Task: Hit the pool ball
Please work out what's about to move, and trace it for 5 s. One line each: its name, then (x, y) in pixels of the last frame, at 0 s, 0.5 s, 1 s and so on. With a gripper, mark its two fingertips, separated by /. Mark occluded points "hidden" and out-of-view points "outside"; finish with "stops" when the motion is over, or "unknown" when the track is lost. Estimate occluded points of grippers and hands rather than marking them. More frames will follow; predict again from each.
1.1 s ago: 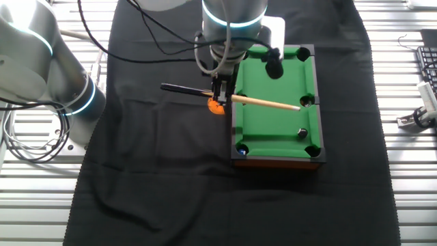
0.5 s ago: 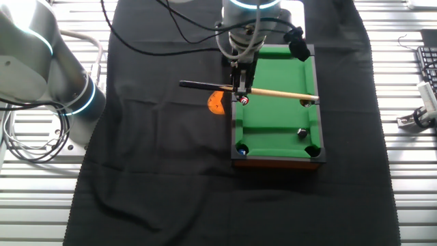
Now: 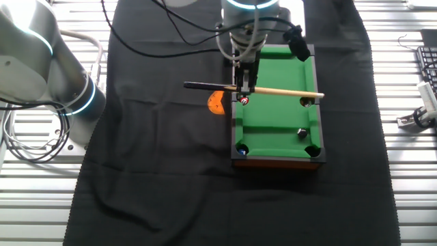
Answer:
wooden pool cue with black handle: (253, 90) (258, 93) (260, 96) (261, 97) stops
gripper: (244, 90)/(244, 95) (249, 93)/(248, 98) (251, 96)/(250, 101) stops

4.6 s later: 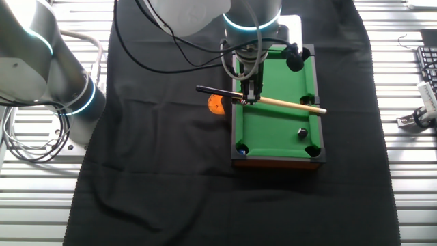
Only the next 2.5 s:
gripper: (252, 95)/(252, 101) (253, 93)/(253, 100) (252, 84)/(252, 96) (248, 71)/(248, 84) stops

